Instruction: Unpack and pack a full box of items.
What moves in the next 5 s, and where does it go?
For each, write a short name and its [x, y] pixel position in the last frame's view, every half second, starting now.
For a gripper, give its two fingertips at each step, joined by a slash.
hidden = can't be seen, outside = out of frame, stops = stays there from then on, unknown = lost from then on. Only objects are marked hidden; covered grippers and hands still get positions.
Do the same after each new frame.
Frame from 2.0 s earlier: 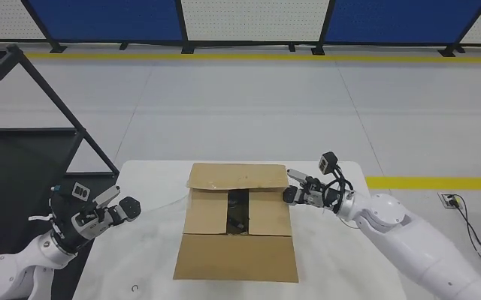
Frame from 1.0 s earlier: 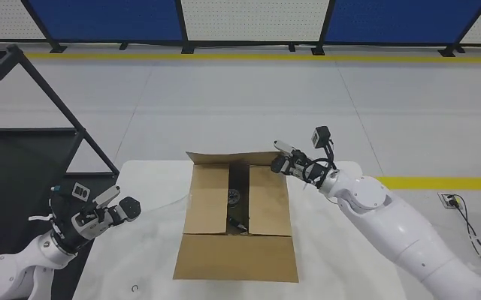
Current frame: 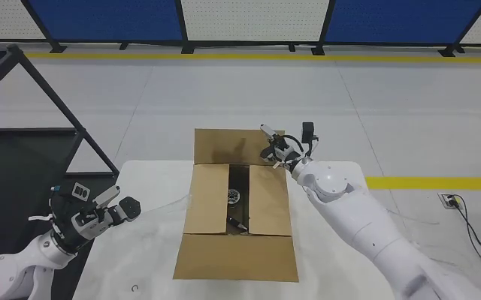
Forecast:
robot's right gripper: [262, 125]/[265, 152] [268, 114]/[268, 144] [270, 119]/[273, 151] [261, 128]/[270, 158] [261, 120]/[265, 150] [227, 154]/[239, 175] [220, 164]/[234, 182] [211, 182]/[229, 198] [198, 177]/[216, 191] [182, 159]/[196, 177] [167, 169]/[178, 187]

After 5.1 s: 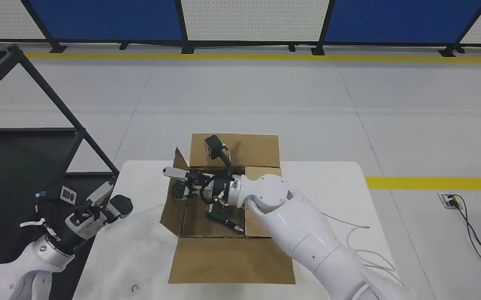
robot's left gripper: [129, 201]/[108, 183] [129, 200]/[104, 181] [131, 200]/[107, 182] [134, 206]/[109, 187] [141, 209]/[112, 192] [151, 217]/[133, 199] [151, 215]/[138, 194] [153, 215]/[144, 191] [157, 219]/[151, 193] [163, 223]/[161, 197] [153, 212]/[145, 187]
robot's right gripper: [166, 170]/[175, 188] [163, 170]/[170, 192] [160, 173]/[169, 195] [153, 178]/[163, 204] [158, 173]/[165, 200] [162, 170]/[167, 197] [167, 168]/[171, 193] [181, 159]/[182, 179] [182, 162]/[184, 181] [184, 165]/[186, 183] [185, 164]/[187, 182]

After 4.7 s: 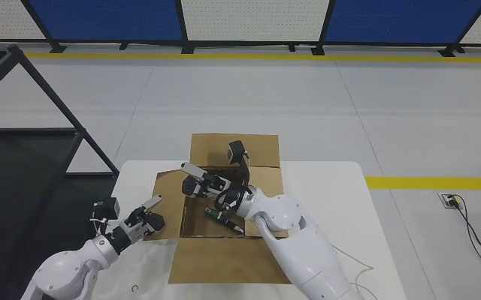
robot's left gripper: [161, 221]/[159, 195] [147, 205]/[135, 181] [152, 196]/[139, 175] [194, 198]/[197, 177] [234, 208]/[250, 187] [233, 211]/[252, 192] [246, 213]/[270, 196] [260, 195]/[287, 184] [280, 186]/[307, 176] [291, 183]/[316, 171] [273, 170]/[291, 157]
robot's right gripper: [185, 165]/[186, 183] [188, 165]/[189, 183] [204, 171]/[202, 187] [239, 183]/[231, 195] [273, 206]/[261, 215] [281, 201]/[264, 212] [297, 204]/[275, 214] [291, 224]/[274, 226] [297, 224]/[282, 222] [301, 208]/[299, 216] [313, 188]/[309, 205]

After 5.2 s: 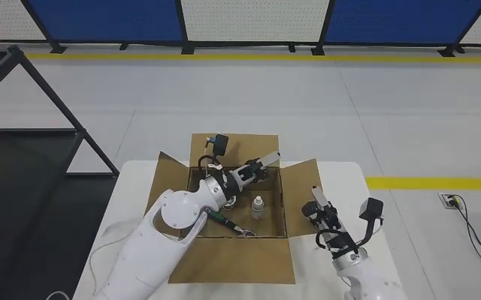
robot's left gripper: [263, 167]/[278, 154] [259, 161]/[272, 148] [216, 169]/[222, 154] [176, 186]/[181, 169] [160, 200]/[160, 177] [165, 207]/[164, 181] [165, 203]/[163, 178] [166, 187]/[156, 168] [170, 183]/[154, 166] [167, 182]/[134, 165] [150, 187]/[98, 174]
robot's right gripper: [314, 187]/[309, 205] [312, 186]/[308, 206] [309, 183]/[305, 207] [308, 176]/[303, 201] [309, 177]/[304, 202] [309, 179]/[304, 203] [309, 179]/[304, 203] [275, 185]/[279, 201] [250, 191]/[264, 205] [225, 209]/[265, 205] [232, 207]/[274, 201]

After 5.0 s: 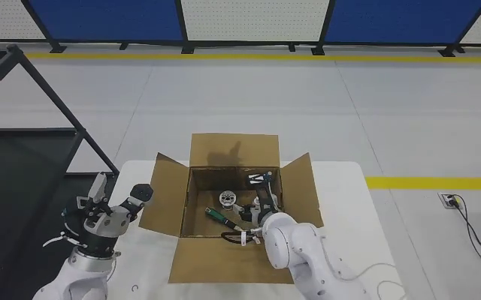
small white-capped bottle: [258, 208] [258, 208] [258, 208] [258, 208] [258, 196] [276, 185] [301, 181] [349, 193] [366, 203] [367, 207] [368, 214]
robot's right gripper: [232, 207]/[274, 201] [235, 208]/[277, 202] [234, 211]/[275, 205] [245, 206]/[266, 203] [250, 189]/[259, 188] [268, 179]/[279, 179] [278, 177]/[288, 177] [363, 180]/[374, 184] [359, 200]/[368, 204] [365, 202]/[374, 207] [365, 210]/[374, 214]

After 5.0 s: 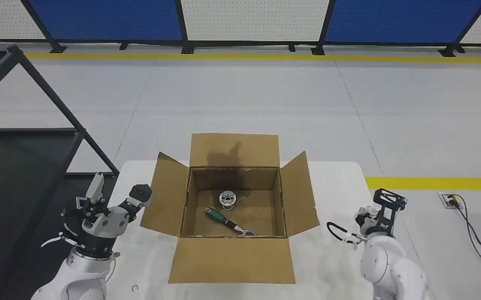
robot's left gripper: [149, 188]/[95, 175] [149, 188]/[95, 175] [149, 188]/[95, 175] [149, 188]/[95, 175] [149, 188]/[95, 175] [140, 183]/[84, 171] [122, 190]/[52, 182] [123, 191]/[53, 182] [116, 188]/[41, 180] stops
robot's right gripper: [365, 210]/[374, 214] [360, 212]/[369, 216] [347, 204]/[386, 221] [340, 185]/[394, 199] [327, 190]/[384, 197] [254, 195]/[308, 176] [206, 201]/[248, 178] [204, 205]/[246, 182] [208, 206]/[244, 188] [210, 209]/[244, 194] [220, 202]/[233, 197]

